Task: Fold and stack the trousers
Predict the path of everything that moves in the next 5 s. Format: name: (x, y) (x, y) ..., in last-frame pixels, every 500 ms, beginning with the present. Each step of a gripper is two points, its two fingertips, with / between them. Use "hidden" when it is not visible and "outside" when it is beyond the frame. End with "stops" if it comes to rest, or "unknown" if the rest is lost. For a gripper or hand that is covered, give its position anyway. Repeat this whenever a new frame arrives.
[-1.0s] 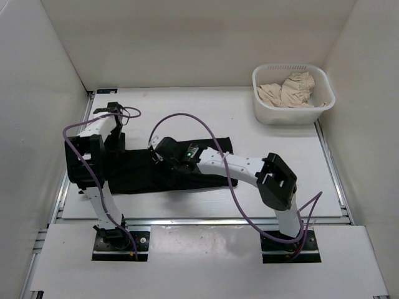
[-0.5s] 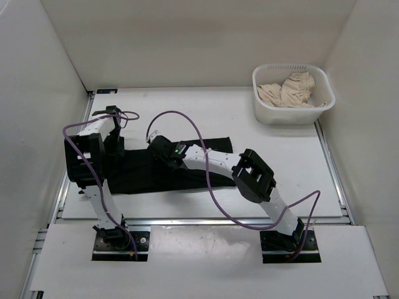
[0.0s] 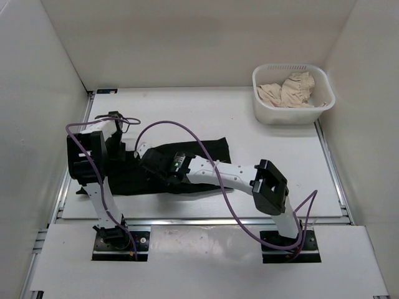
black trousers: (168, 169) (168, 170) (168, 170) (173, 170) (210, 163) (218, 162) (200, 165) (183, 168) (182, 166) (184, 166) (183, 152)
robot's left gripper: (102, 169)/(117, 170) (101, 169)/(116, 170) (100, 165)/(115, 166) (94, 168)/(110, 168) (95, 169)/(112, 167) (110, 167)/(126, 165) (126, 165)/(141, 162) (120, 161)/(135, 158) (128, 173)/(144, 169) (145, 184)/(154, 180) (156, 154)/(156, 154)
robot's right gripper: (166, 173)/(166, 173) (165, 189)/(175, 173) (216, 153)/(235, 154) (222, 167)/(227, 168) (270, 146)/(270, 146) (190, 134)/(190, 134) (176, 162)/(176, 162) (142, 178)/(156, 176) (216, 143)/(234, 148) (210, 162)/(222, 171) (207, 164)/(207, 164)

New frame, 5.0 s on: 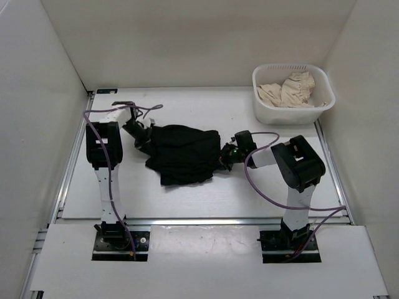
black trousers: (184, 153) (178, 146) (179, 151) (178, 154) (178, 155) (177, 154) (177, 150) (185, 139) (189, 138) stops
robot's left gripper: (156, 157)/(156, 157) (148, 145)/(148, 145) (144, 166)/(147, 164) (136, 178)/(144, 172) (134, 177)/(142, 170) (134, 179)/(143, 172) (132, 166)/(142, 159) (132, 165)/(142, 158) (130, 167)/(140, 159) (97, 160)/(110, 153) (86, 173)/(100, 164)
robot's right gripper: (207, 165)/(207, 165) (209, 155)/(209, 156) (210, 154)/(215, 161) (200, 128)/(215, 128) (178, 179)/(187, 166) (176, 171)/(182, 163) (173, 160)/(175, 159) (176, 152)/(181, 150) (172, 154)/(188, 144) (258, 146)/(280, 151) (278, 155)/(301, 162)

